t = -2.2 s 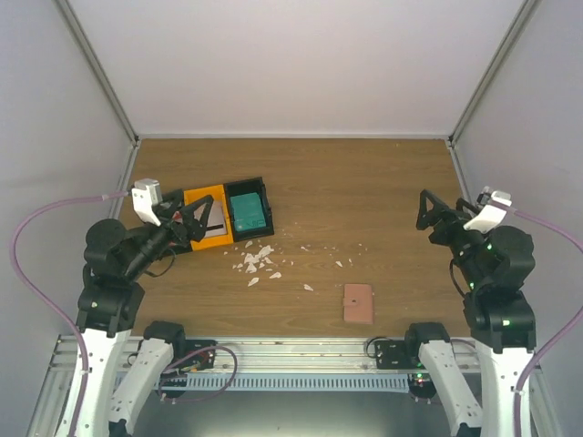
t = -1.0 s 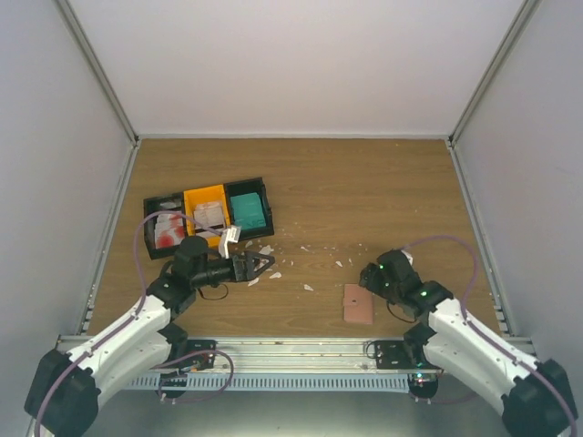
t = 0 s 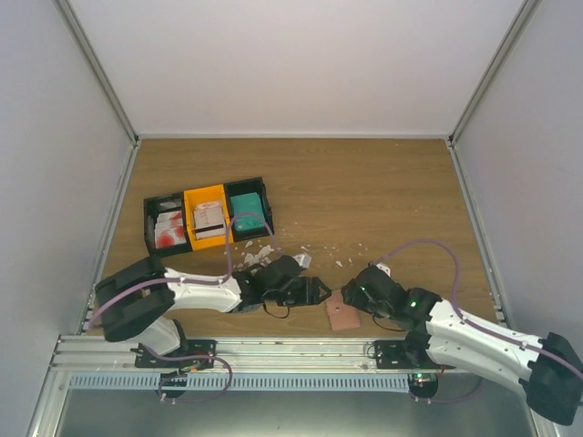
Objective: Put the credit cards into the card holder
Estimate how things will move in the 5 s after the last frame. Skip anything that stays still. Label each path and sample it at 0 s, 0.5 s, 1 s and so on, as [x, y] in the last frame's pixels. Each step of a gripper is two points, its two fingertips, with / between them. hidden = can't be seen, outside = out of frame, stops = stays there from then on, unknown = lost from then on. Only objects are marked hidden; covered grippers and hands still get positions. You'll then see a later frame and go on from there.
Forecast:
pink card holder: [343, 310] [339, 308] [331, 298] [326, 289] [327, 287] [325, 266] [323, 255] [320, 255] [315, 249] [310, 243] [304, 247]
robot's left gripper: [313, 295]/[330, 293] [326, 314]/[332, 313] [315, 298]/[317, 298] [312, 290]/[315, 289] [313, 290]/[315, 289] [307, 278]/[321, 278] [302, 260]/[321, 262] [303, 259]/[321, 262] [285, 259]/[301, 262] [277, 236]/[301, 243] [284, 254]/[288, 255]
robot's right gripper: [343, 290]/[361, 297] [344, 303]/[354, 306] [334, 292]/[342, 295] [330, 291]/[339, 294] [327, 291]/[331, 293] [328, 274]/[330, 274] [322, 262]/[325, 263] [325, 266]/[328, 266] [327, 256]/[330, 256] [314, 249]/[317, 247] [309, 250]/[311, 248]

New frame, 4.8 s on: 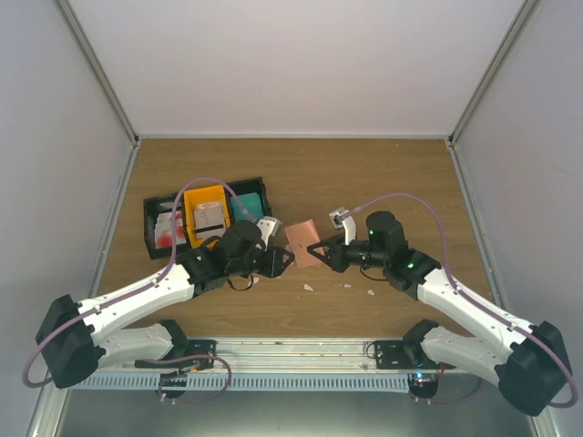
pink card holder: [304, 244] [304, 253] [293, 264] [302, 272] [315, 278] [319, 281] [316, 280] [313, 280] stops
robot's left gripper: [281, 253]/[293, 257] [282, 255]/[283, 255] [285, 259]/[286, 259] [297, 265]/[298, 265] [317, 269]/[318, 269] [278, 262]/[291, 261] [283, 275]/[288, 275] [289, 279]/[294, 280] [289, 279]/[294, 279] stops
robot's right gripper: [309, 249]/[311, 247] [309, 257]/[311, 256] [310, 261]/[328, 258] [324, 267]/[339, 266] [324, 272]/[333, 272] [301, 271]/[310, 270] [300, 274]/[306, 273] [311, 261]/[329, 262] [315, 275]/[335, 277] [305, 274]/[322, 276] [291, 272]/[308, 272]

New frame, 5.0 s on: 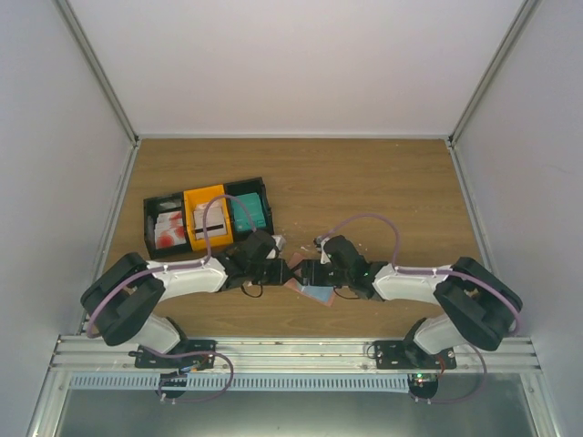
robot's left gripper: [288, 275]/[293, 275] [289, 272]/[291, 272] [295, 280]/[298, 280] [296, 280]/[300, 280] [297, 280]/[301, 280] [295, 281]/[300, 280] [274, 264]/[284, 261] [232, 231]/[241, 228] [224, 235]/[231, 232] [227, 223]/[240, 220] [214, 222]/[237, 218]
robot's right gripper: [291, 272]/[308, 272] [292, 270]/[306, 271] [308, 267]/[324, 268] [325, 275]/[340, 274] [329, 270]/[337, 269] [322, 252]/[331, 250] [297, 270]/[308, 266] [293, 272]/[304, 269] stops

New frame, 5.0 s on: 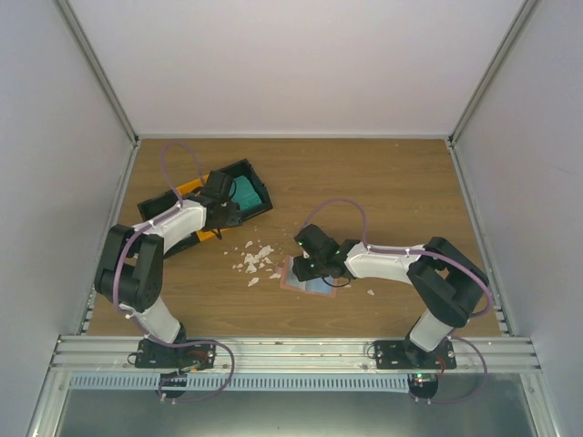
black and orange three-bin card tray: [205, 208] [213, 213] [222, 218] [229, 221] [235, 219] [237, 219] stops
robot's left gripper: [215, 222]/[237, 218] [238, 227]/[257, 222] [239, 224]/[250, 223] [235, 228]/[249, 230] [242, 219]/[258, 221] [244, 220]/[254, 221] [250, 226]/[260, 226] [244, 223]/[258, 224] [244, 224]/[258, 226] [247, 226]/[259, 228] [243, 222]/[258, 226]
robot's right gripper: [294, 271]/[304, 269] [294, 271]/[304, 269] [295, 270]/[304, 268] [295, 270]/[304, 269] [292, 267]/[301, 266] [290, 265]/[298, 264] [290, 265]/[298, 264] [290, 265]/[298, 264] [290, 265]/[298, 264] [289, 265]/[298, 263] [290, 259]/[299, 257]

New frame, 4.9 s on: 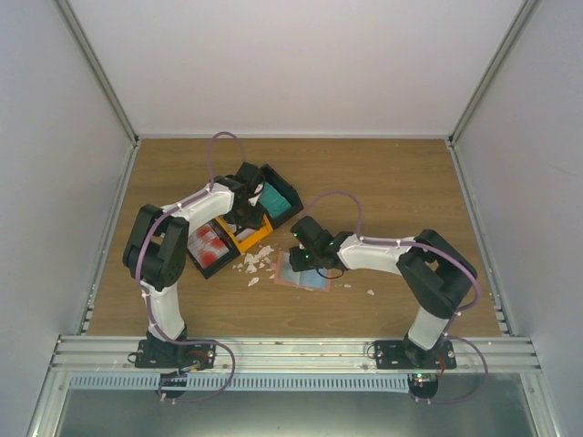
robot's left gripper: [242, 221]/[259, 225] [245, 223]/[259, 227] [254, 226]/[263, 228] [255, 230]/[265, 232] [247, 226]/[259, 230] [251, 229]/[260, 231] [254, 227]/[262, 229] [259, 229]/[265, 231] [262, 235]/[269, 237] [258, 233]/[272, 236] [259, 238]/[269, 240]
robot's right gripper: [291, 261]/[300, 259] [290, 258]/[299, 257] [290, 259]/[298, 257] [283, 253]/[292, 252] [284, 246]/[291, 244] [278, 244]/[286, 242] stops

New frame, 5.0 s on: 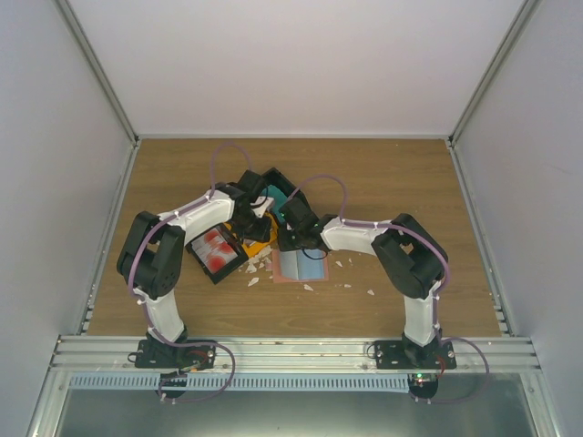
white credit card: [249, 229] [249, 229] [249, 229] [249, 229] [249, 229] [251, 229] [252, 228] [249, 222] [256, 197] stops
robot's left gripper: [259, 238]/[270, 240] [260, 238]/[268, 240] [259, 237]/[267, 239] [260, 237]/[265, 238] [260, 236]/[265, 237] [260, 235]/[263, 236] [257, 232]/[258, 232] [245, 221]/[246, 221] [251, 196]/[251, 196] [250, 198]/[254, 197] [240, 200]/[246, 199]
robot's right gripper: [280, 240]/[287, 239] [280, 240]/[287, 239] [280, 241]/[287, 240] [280, 241]/[287, 240] [280, 241]/[287, 240] [280, 241]/[287, 240] [280, 241]/[287, 240] [279, 223]/[290, 222] [263, 208]/[274, 205] [261, 203]/[261, 203] [263, 206]/[263, 206]

